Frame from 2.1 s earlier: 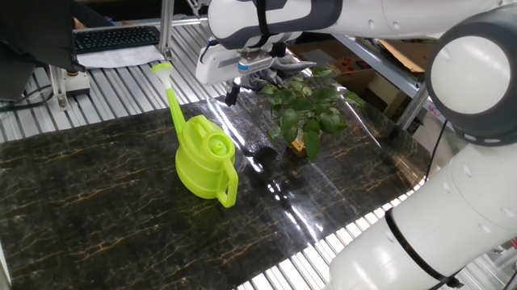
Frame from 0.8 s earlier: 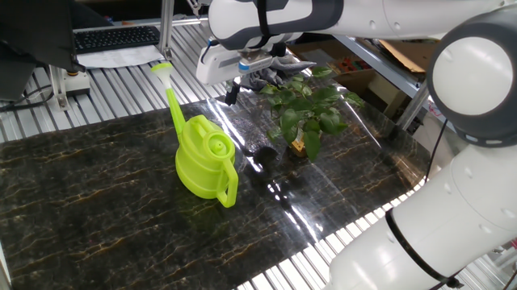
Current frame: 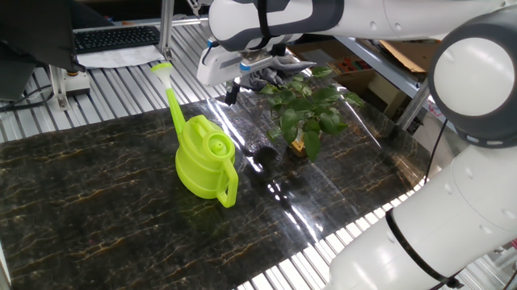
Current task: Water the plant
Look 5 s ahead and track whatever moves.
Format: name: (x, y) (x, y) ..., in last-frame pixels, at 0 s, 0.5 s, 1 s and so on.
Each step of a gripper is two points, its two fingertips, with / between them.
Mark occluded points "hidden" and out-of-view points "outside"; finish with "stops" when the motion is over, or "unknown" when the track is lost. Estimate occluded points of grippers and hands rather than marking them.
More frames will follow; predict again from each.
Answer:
gripper: (230, 104)/(230, 104) (230, 103)/(230, 103) (230, 104)/(230, 104) (227, 101)/(227, 101) (227, 101)/(227, 101) (225, 103)/(225, 103) (218, 106)/(218, 106) (212, 111)/(212, 111) (207, 113)/(207, 113) (202, 113)/(202, 113) (195, 113)/(195, 113)

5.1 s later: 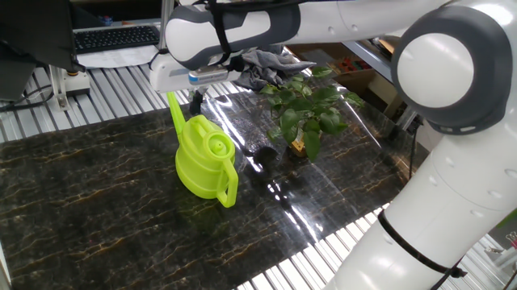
gripper: (195, 112)/(195, 112) (197, 115)/(197, 115) (205, 124)/(205, 124) (205, 124)/(205, 124) (205, 124)/(205, 124) (205, 124)/(205, 124) (205, 124)/(205, 124) (205, 124)/(205, 124) (209, 123)/(200, 124) (213, 126)/(184, 134) (212, 127)/(184, 136)

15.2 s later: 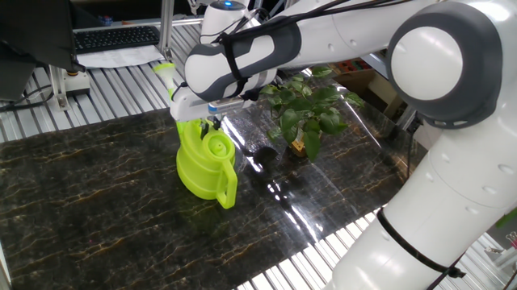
green watering can: (204, 155) (208, 154) (210, 153) (214, 151) (211, 152) (208, 152) (205, 154) (200, 151) (198, 150) (193, 147) (190, 142)
gripper: (212, 137)/(206, 139) (215, 135)/(209, 136) (218, 133)/(211, 134) (222, 132)/(215, 131) (222, 131)/(215, 130) (217, 132)/(210, 130) (213, 134)/(206, 132) (210, 132)/(203, 129) (210, 131)/(203, 127) (209, 131)/(203, 127) (207, 126)/(202, 120)

